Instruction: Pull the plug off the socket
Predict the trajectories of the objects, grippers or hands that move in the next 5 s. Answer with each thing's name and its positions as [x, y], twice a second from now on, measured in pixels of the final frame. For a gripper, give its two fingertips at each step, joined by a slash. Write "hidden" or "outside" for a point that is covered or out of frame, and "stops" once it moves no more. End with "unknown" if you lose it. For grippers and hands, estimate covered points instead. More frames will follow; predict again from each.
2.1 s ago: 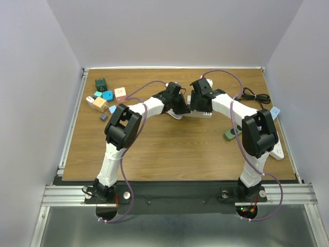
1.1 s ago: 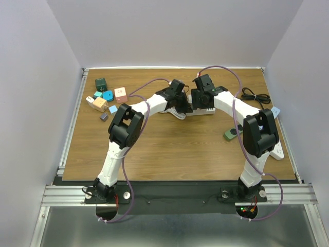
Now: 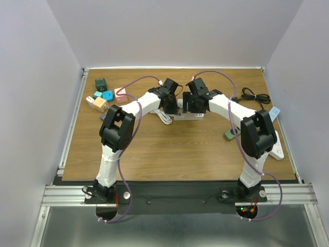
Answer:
white power strip: [189, 115] [185, 115] [185, 115] [185, 115] [185, 115] [185, 115] [184, 115] [184, 114] stops
robot's left gripper: [176, 113]/[176, 113] [170, 112]/[170, 112] [167, 94]/[179, 92] [171, 93]/[187, 93] [182, 105]/[196, 105] [176, 110]/[190, 109] [177, 111]/[193, 109] [179, 113]/[191, 112] [179, 112]/[191, 111] stops
robot's right gripper: [182, 111]/[194, 111] [178, 101]/[191, 102] [207, 100]/[207, 100] [196, 106]/[196, 106] [196, 110]/[196, 110] [195, 113]/[195, 113] [194, 112]/[194, 112] [193, 112]/[193, 112] [191, 111]/[191, 111] stops

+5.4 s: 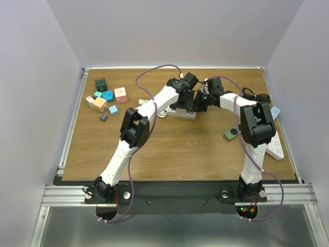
white power strip: [181, 112] [180, 112] [174, 112] [185, 107] [173, 118] [175, 121] stops
white cube adapter: hidden hidden [174, 104] hidden hidden hidden hidden hidden hidden hidden [176, 116]
robot's left gripper: [176, 109]/[188, 110] [176, 108]/[187, 110] [168, 105]/[180, 105] [178, 98]/[191, 99] [168, 110]/[181, 111] [169, 114]/[182, 114] [170, 114]/[183, 114] [170, 114]/[183, 115] [170, 115]/[183, 116] [171, 116]/[183, 117] [171, 119]/[183, 121]
robot's right gripper: [189, 112]/[189, 112] [188, 113]/[188, 113] [188, 114]/[188, 114] [189, 112]/[189, 112] [204, 116]/[204, 116] [193, 112]/[193, 112] [182, 121]/[182, 121] [179, 127]/[179, 127] [183, 121]/[183, 121] [184, 122]/[184, 122] [184, 125]/[184, 125]

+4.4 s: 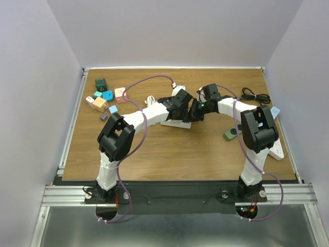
white power strip: [176, 122] [175, 122] [174, 121] [173, 118] [172, 116] stops
white cube adapter: hidden [176, 116] [175, 116] [174, 113] [173, 105] [177, 90] [149, 87] [128, 89] [120, 91] [111, 94] hidden
robot's left gripper: [171, 116]/[183, 117] [171, 119]/[183, 121] [171, 117]/[183, 119] [165, 116]/[177, 117] [169, 112]/[181, 114] [171, 92]/[184, 91] [148, 82]/[160, 79] [120, 90]/[132, 86] [107, 93]/[118, 88] [102, 93]/[114, 88] [103, 89]/[117, 82]

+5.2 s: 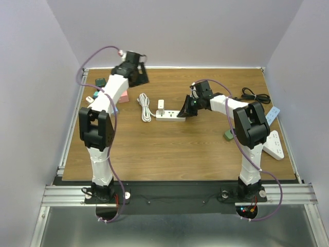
small white charger plug: [161, 106] [161, 106] [163, 107] [163, 107] [163, 107] [163, 107] [163, 107] [160, 104] [150, 93] [131, 103] [120, 107]
robot's left gripper: [128, 87]/[144, 82] [151, 98]/[167, 97] [156, 102]/[171, 101] [159, 107]/[169, 108] [161, 108]/[167, 109] [161, 108]/[167, 109] [161, 108]/[167, 109] [160, 107]/[166, 107] [155, 90]/[161, 91] [121, 104]/[127, 103] [109, 106]/[124, 103]
robot's right gripper: [180, 119]/[180, 119] [179, 117]/[179, 117] [180, 121]/[180, 121] [179, 121]/[179, 121] [175, 119]/[175, 119] [173, 119]/[173, 119] [173, 118]/[173, 118] [173, 119]/[173, 119] [173, 120]/[173, 120] [173, 119]/[173, 119] [173, 115]/[176, 116]

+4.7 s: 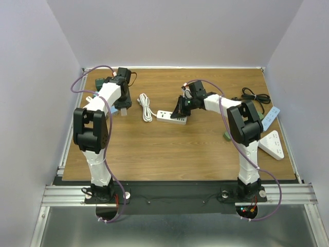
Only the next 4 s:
white power strip: [172, 117] [177, 115] [178, 115] [178, 114] [203, 116] [225, 117] [234, 113] [238, 111] [238, 111]
small white charger plug: [123, 110] [118, 106] [117, 105] [117, 105] hidden hidden hidden hidden [117, 105]
robot's left gripper: [120, 109]/[126, 108] [108, 105]/[123, 102] [110, 97]/[125, 91] [109, 107]/[124, 100] [117, 110]/[132, 104] [121, 109]/[135, 103] [125, 110]/[139, 103] [126, 90]/[140, 85] [131, 74]/[145, 71]
robot's right gripper: [173, 118]/[173, 118] [172, 114]/[178, 114] [150, 106]/[160, 102] [154, 111]/[158, 108] [178, 113]/[181, 112] [205, 109]/[208, 108] [205, 103]/[221, 101] [210, 87]/[227, 90] [218, 90]/[234, 94]

